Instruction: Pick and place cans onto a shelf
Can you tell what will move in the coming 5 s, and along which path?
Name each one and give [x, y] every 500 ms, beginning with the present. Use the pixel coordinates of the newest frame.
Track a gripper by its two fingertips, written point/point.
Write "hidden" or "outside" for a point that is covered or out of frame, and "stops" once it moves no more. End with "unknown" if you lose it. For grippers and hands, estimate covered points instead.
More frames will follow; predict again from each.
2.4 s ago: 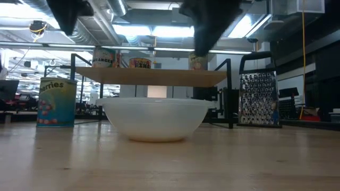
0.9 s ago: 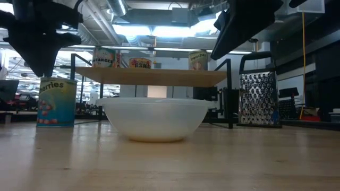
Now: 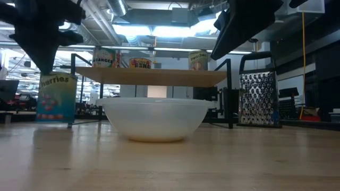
blue and yellow cherries can: [57, 98] [88, 53] [130, 27] [159, 31] [164, 54] [161, 59] stops
robot's left gripper: [46, 77]/[45, 77] [75, 30]/[75, 30] outside [154, 11]/[154, 11] [157, 45]/[157, 45] [154, 48]/[154, 48] [156, 48]/[156, 48] [156, 49]/[156, 49] [159, 48]/[159, 48] [162, 44]/[162, 44] [149, 20]/[149, 20]
robot's right gripper: [216, 58]/[214, 60] [216, 58]/[213, 59] [210, 56]/[207, 57] [208, 53]/[205, 55] [205, 50]/[202, 51] stops

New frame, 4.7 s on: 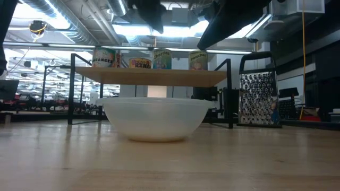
robot's left gripper: [163, 35]/[162, 35] [125, 6]/[124, 5] outside outside outside outside outside outside outside outside outside

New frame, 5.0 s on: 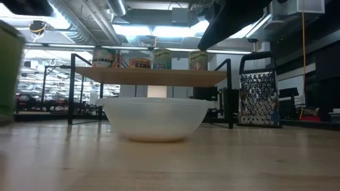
green oranges can: [1, 72] [36, 81] [73, 84] [130, 48] [154, 39] [162, 43] [167, 48] [166, 49] [165, 50] [164, 50] [163, 51]
robot's left gripper: outside [30, 45]/[30, 45] [56, 60]/[56, 60] [117, 25]/[117, 25] [143, 20]/[143, 20] [151, 26]/[151, 26] [156, 33]/[156, 33] [156, 35]/[156, 35] [157, 35]/[157, 35] [159, 34]/[159, 34] [163, 32]/[163, 32]
robot's right gripper: [203, 48]/[200, 50] [203, 48]/[200, 50] [203, 48]/[200, 50] [203, 48]/[200, 50] [203, 48]/[200, 50] [196, 32]/[195, 32] [186, 45]/[187, 44] [183, 53]/[185, 52] [180, 59]/[181, 58] stops

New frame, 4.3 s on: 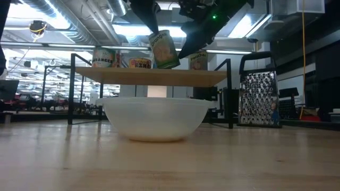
robot's left gripper: [157, 35]/[157, 35] [161, 33]/[161, 33] [162, 24]/[162, 24] outside [115, 8]/[115, 8] [123, 10]/[123, 10] [125, 5]/[125, 4] stops
robot's right gripper: [178, 58]/[180, 57] [178, 57]/[180, 57] [179, 52]/[180, 52] outside outside outside outside outside outside outside outside

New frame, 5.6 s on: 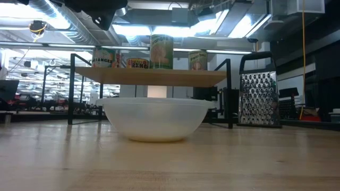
red and yellow pineapple can: hidden hidden hidden [252, 54] [211, 41] [204, 46] [210, 53] [208, 53] [208, 53] [204, 52] [203, 52]
robot's right gripper: outside outside outside [305, 24]/[305, 24] [220, 16]/[220, 16] [210, 30]/[210, 30] [220, 38]/[220, 38] [217, 38]/[217, 38] [218, 38]/[218, 38] [215, 37]/[214, 37] [212, 36]/[211, 37]

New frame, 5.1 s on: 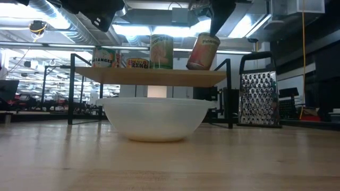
robot's left gripper: [122, 6]/[122, 6] [122, 6]/[122, 6] [122, 6]/[122, 6] [122, 6]/[122, 6] [122, 6]/[122, 6] [122, 5]/[122, 5] [122, 5]/[122, 5] [122, 6]/[122, 6] outside outside outside
robot's right gripper: [212, 36]/[211, 37] [212, 36]/[211, 37] [212, 36]/[211, 37] [212, 34]/[211, 36] [210, 38]/[209, 39] [199, 38]/[199, 38] [197, 38]/[197, 38] [196, 37]/[196, 39] outside outside outside

